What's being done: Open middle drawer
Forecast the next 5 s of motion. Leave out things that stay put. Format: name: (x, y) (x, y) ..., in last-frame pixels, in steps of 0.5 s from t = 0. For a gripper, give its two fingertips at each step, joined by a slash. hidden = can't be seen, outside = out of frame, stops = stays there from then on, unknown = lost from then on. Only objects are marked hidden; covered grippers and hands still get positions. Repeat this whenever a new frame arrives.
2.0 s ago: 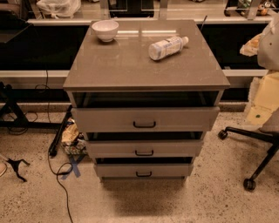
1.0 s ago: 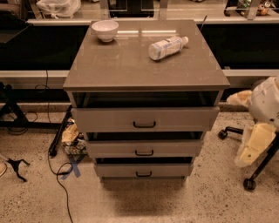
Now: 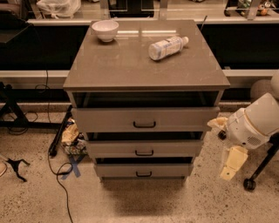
robot gripper: (208, 124)/(225, 178) (200, 130)/(216, 181) (192, 135)/(207, 184) (186, 140)/(200, 187) (184, 142)/(197, 188) (183, 144)/(195, 189) (180, 142)/(190, 184) (174, 138)/(182, 179) (171, 135)/(175, 174) (170, 134)/(171, 169) (170, 136)/(170, 162)

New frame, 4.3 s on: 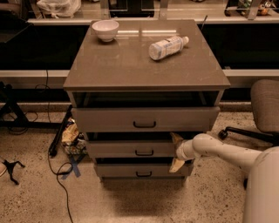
robot gripper: (170, 133)/(171, 172) (170, 136)/(170, 165) (170, 138)/(169, 158) (170, 139)/(169, 154) (170, 139)/(169, 154) (170, 139)/(169, 155) (170, 137)/(170, 164) (169, 134)/(171, 173) (169, 134)/(171, 175) (170, 137)/(172, 169) (171, 140)/(173, 163)

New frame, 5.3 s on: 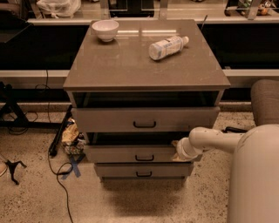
grey drawer with black handle: (144, 149) (144, 151) (144, 152) stops
robot gripper: (172, 142)/(173, 159) (173, 148)/(174, 160) (173, 149)/(174, 159) (175, 153)/(176, 163) (176, 154)/(176, 164) (176, 153)/(176, 166) (176, 151)/(177, 172) (177, 142)/(179, 181) (175, 143)/(180, 183) (176, 145)/(182, 185) (182, 150)/(187, 188)

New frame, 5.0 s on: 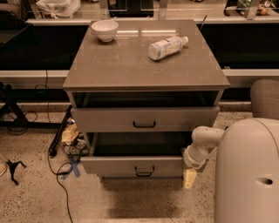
grey drawer with black handle: (144, 154) (144, 156) (144, 158) (144, 159) (145, 160) stops
robot gripper: (182, 150)/(187, 188) (186, 154)/(189, 193) (190, 159)/(191, 198) (193, 162)/(192, 198) (193, 164)/(192, 189) (193, 165)/(191, 183) (193, 165)/(191, 183) (193, 164)/(192, 189) (193, 163)/(193, 200) (191, 164)/(196, 208) (183, 166)/(195, 214)

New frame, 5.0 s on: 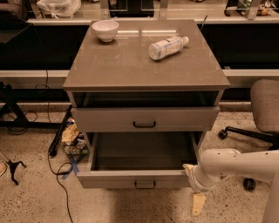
grey drawer with black handle: (145, 162) (145, 162) (145, 162) (145, 162) (145, 162) (145, 165) (145, 169) (145, 171) stops
robot gripper: (183, 166)/(195, 214) (176, 161)/(190, 209) (174, 158)/(186, 204) (177, 158)/(184, 199) (181, 166)/(184, 196) (184, 175)/(185, 191) (185, 185)/(187, 197) (187, 187)/(188, 200) (188, 189)/(189, 203) (189, 189)/(190, 207) (189, 188)/(191, 218)

